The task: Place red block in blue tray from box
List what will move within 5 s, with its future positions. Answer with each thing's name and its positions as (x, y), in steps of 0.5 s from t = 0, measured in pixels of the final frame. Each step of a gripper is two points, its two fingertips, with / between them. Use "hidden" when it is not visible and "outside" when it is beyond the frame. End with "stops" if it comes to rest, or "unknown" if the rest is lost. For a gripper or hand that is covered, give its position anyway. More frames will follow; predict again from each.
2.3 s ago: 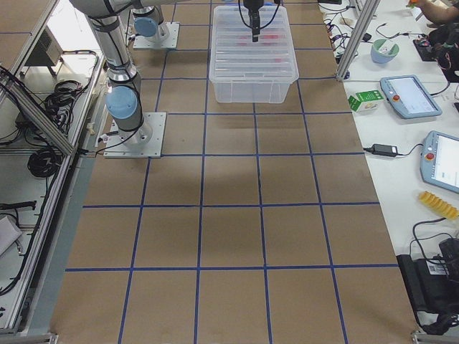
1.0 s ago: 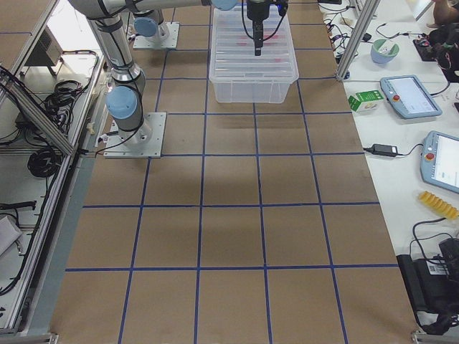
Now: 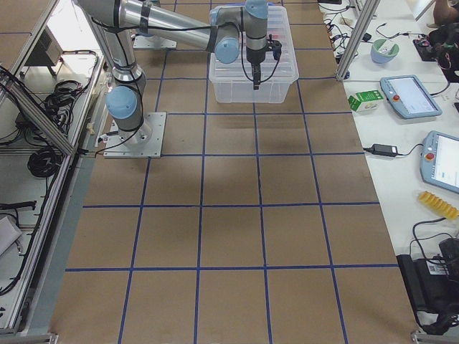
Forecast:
clear ribbed plastic lid: (253, 42) (254, 46) (254, 51) (254, 61) (254, 71) stops
robot's left gripper: outside outside outside outside outside outside outside/(246, 4) (242, 5)/(243, 14) (240, 16)/(241, 25) (239, 28)/(240, 37) (240, 34)/(242, 44)
robot's right gripper: (255, 76)/(256, 89) (254, 80)/(256, 93) (255, 94)/(257, 104) (256, 110)/(258, 119) (256, 114)/(257, 123) (261, 85)/(263, 98) (250, 48)/(253, 62) (247, 41)/(249, 56) (255, 38)/(257, 53) stops

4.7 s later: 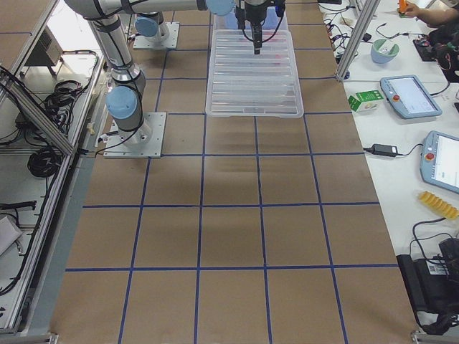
clear ribbed plastic lid: (254, 72) (254, 72) (254, 72) (254, 72) (254, 72) (254, 72) (254, 72) (254, 72) (254, 72) (254, 70) (254, 63)
robot's left gripper: (239, 31)/(240, 41) (241, 35)/(242, 44) (242, 38)/(243, 47) (241, 41)/(242, 46) (246, 36)/(247, 39) (253, 17)/(253, 21) outside/(256, 3) outside (248, 8)/(249, 11) (245, 11)/(247, 15) outside/(252, 6)
robot's right gripper: (255, 39)/(257, 54) (255, 39)/(257, 54) (254, 40)/(256, 54) (254, 39)/(256, 54) (254, 39)/(256, 54) (256, 51)/(258, 65) (253, 86)/(253, 102) (243, 115)/(241, 133) (240, 123)/(238, 140) (241, 120)/(240, 137) (243, 109)/(244, 125)

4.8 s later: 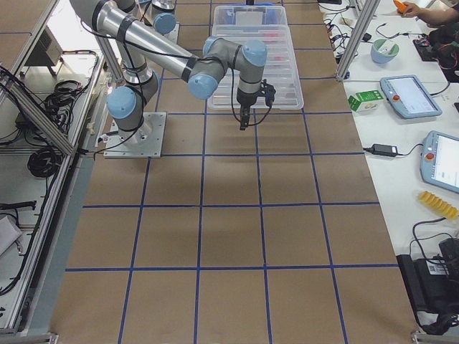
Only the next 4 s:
clear ribbed plastic lid: (254, 66) (254, 57) (254, 47) (254, 43) stops
robot's left gripper: (247, 6)/(249, 11) outside outside outside outside outside stops
robot's right gripper: (243, 113)/(243, 129) (245, 98)/(246, 113) (246, 87)/(248, 100) (253, 77)/(256, 90) (248, 44)/(250, 58) (245, 41)/(247, 55) stops

